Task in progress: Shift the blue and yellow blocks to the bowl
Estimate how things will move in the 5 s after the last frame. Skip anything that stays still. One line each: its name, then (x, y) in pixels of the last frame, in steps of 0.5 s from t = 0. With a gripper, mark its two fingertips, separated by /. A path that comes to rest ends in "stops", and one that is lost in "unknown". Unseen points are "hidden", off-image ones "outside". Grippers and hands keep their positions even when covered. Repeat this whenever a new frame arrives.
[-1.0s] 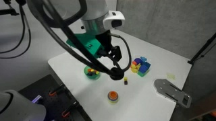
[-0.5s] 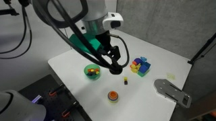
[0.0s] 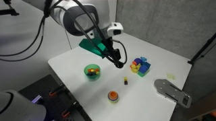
gripper: (115, 64)/(104, 58) (121, 68)/(111, 62) (125, 72)/(117, 66) (127, 75)/(120, 68) (126, 78)/(120, 71) (127, 82)/(123, 74) (128, 85)/(125, 77) (127, 85)/(125, 78) (127, 85)/(125, 77) stops

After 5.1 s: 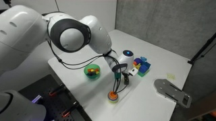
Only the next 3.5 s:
yellow block: (126, 79) (126, 78) (121, 73) (115, 68) (103, 64) (93, 63) (93, 68) (93, 68)
dark blue block: (126, 82) (126, 81) (121, 76) (114, 71) (103, 67) (93, 66) (93, 71) (93, 72)
gripper: (126, 84)/(125, 76) (126, 82)/(125, 78) (123, 78)/(122, 74) (115, 72)/(113, 68) (102, 68)/(100, 64) (92, 67)/(88, 61) (95, 66)/(89, 58) (105, 67)/(97, 61)

